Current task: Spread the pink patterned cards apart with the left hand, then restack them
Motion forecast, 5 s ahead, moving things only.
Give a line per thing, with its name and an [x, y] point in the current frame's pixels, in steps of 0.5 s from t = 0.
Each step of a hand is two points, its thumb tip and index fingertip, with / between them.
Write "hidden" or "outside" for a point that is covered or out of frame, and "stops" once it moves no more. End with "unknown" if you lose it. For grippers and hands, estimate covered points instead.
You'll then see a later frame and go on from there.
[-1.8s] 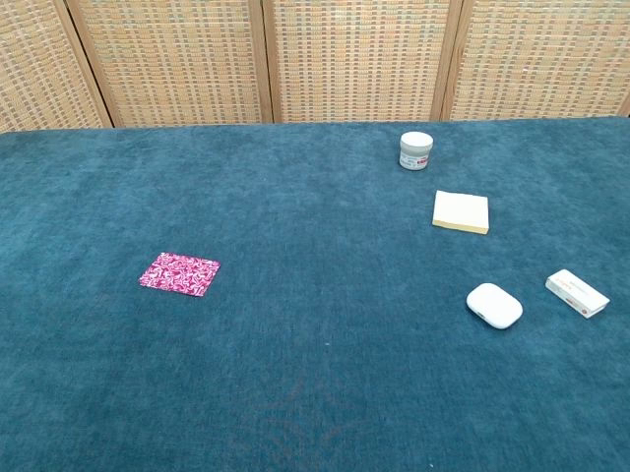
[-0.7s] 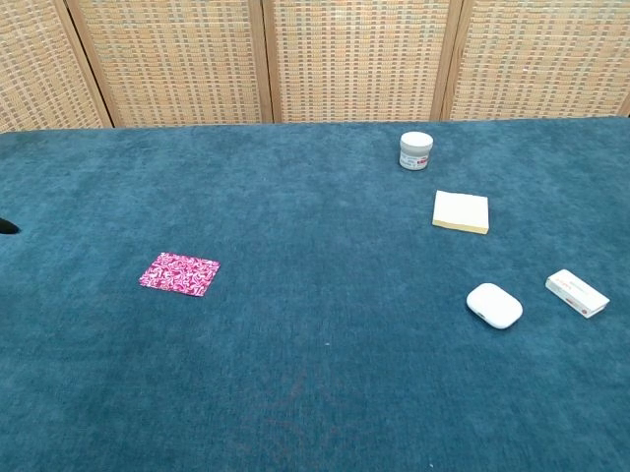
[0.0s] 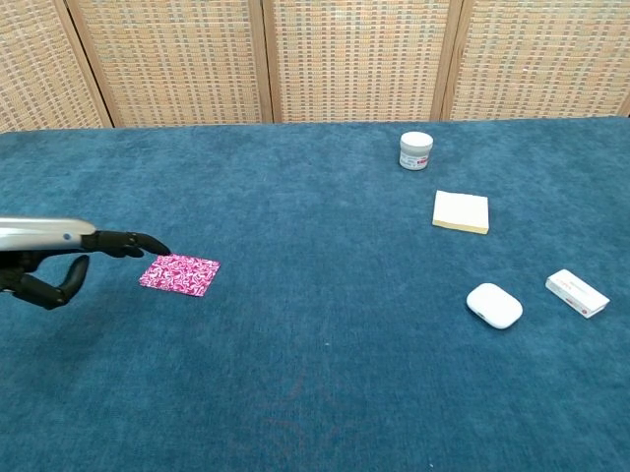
pink patterned card: [180, 273] [180, 273] [166, 270] [139, 262] [120, 256] [120, 256] [116, 253] [73, 250] [51, 249] stops
pink patterned card: [180, 274] [180, 274] [176, 273] [174, 271] [174, 271] [174, 271] [173, 267] [139, 250] [122, 243] stops
left robot hand: [86, 257]/[170, 253] [142, 265]/[213, 263] [131, 265]/[198, 263] [107, 258]/[171, 256] [75, 244]/[140, 243] [80, 243]/[148, 241] [97, 254]/[164, 251] [54, 247]/[120, 245] [17, 241]/[79, 237] [5, 228]/[63, 212] [15, 218]/[56, 149]

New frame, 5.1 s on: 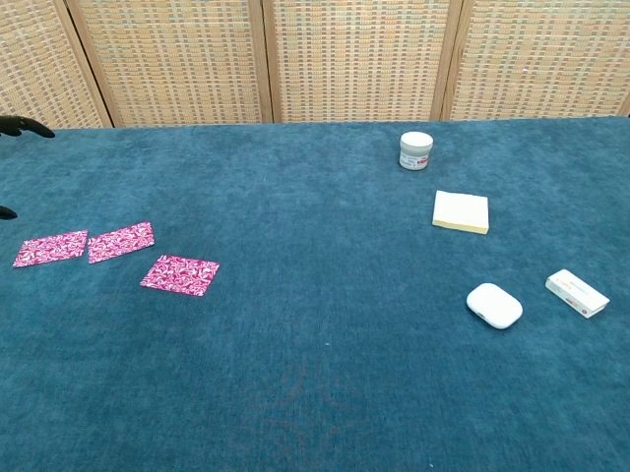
pink patterned card: [180, 275] [180, 275] [180, 275] [180, 275] [180, 275] [180, 275] [180, 275] [177, 270] [163, 236] [127, 223] [124, 231]
left robot hand: [17, 216]/[54, 136] [91, 228]/[128, 179] [139, 269]/[175, 222] [167, 289]/[198, 249] [166, 290]/[194, 254] [167, 294]/[193, 258] [168, 294]/[193, 260] [163, 287]/[189, 253] [150, 251]/[173, 219] [116, 238]/[129, 209] [120, 247]/[122, 220]

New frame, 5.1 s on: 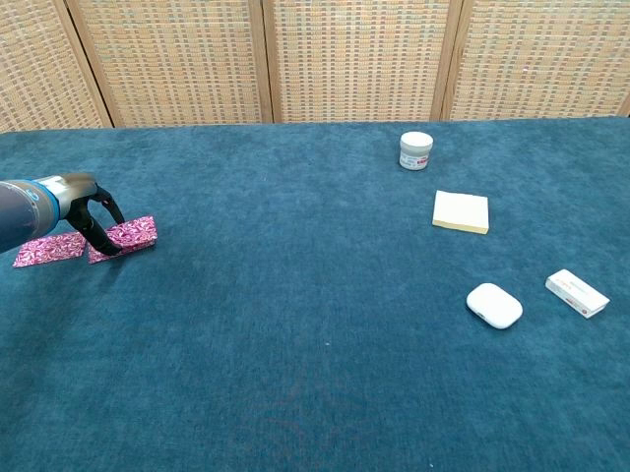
left robot hand: [122, 250]/[123, 223] [116, 251]/[117, 224] [123, 254]/[121, 227] [126, 255]/[121, 228] [118, 255]/[111, 194] [92, 246]/[89, 193] [51, 258]/[51, 216] [44, 263]/[45, 226] [48, 266]/[49, 231] [48, 266]/[49, 237] [46, 261]/[49, 236]

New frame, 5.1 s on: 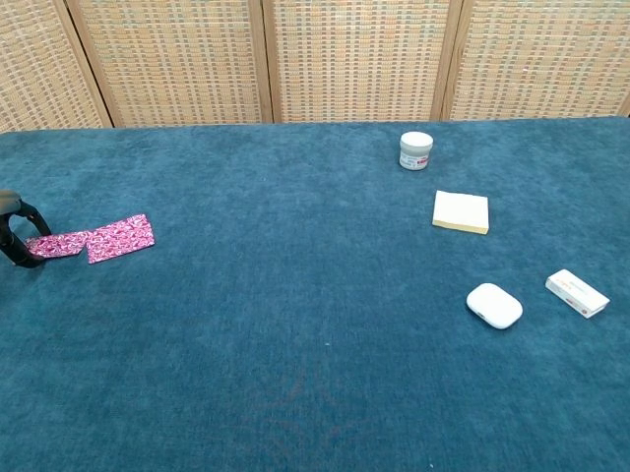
pink patterned card: [53, 246] [40, 222] [75, 213] [107, 218] [118, 224] [121, 232] [118, 236] stops
left robot hand: [45, 260]/[49, 236] [28, 233]/[31, 214] [63, 225]/[66, 206] [95, 231]/[96, 212] [107, 237]/[105, 218] [106, 240]/[103, 211] [103, 239]/[111, 198] [124, 239]/[151, 205] [105, 226]/[131, 194] [115, 243]/[142, 211] [114, 241]/[141, 212]

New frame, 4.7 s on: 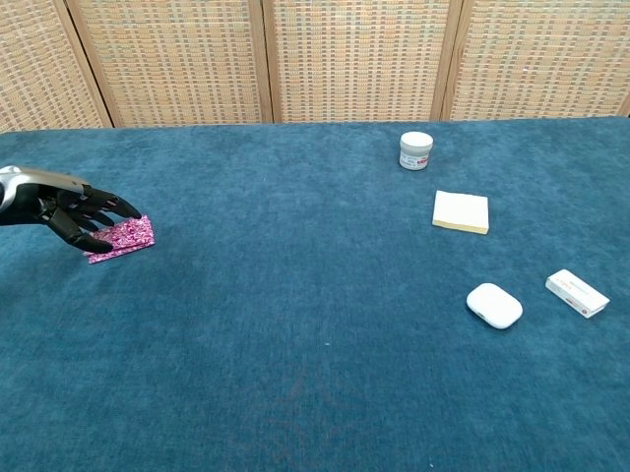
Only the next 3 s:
left robot hand: [113, 248]/[141, 216] [114, 237]/[142, 208] [132, 222]/[154, 195] [154, 224]/[174, 198] [163, 226]/[183, 200] [147, 214]/[170, 172] outside

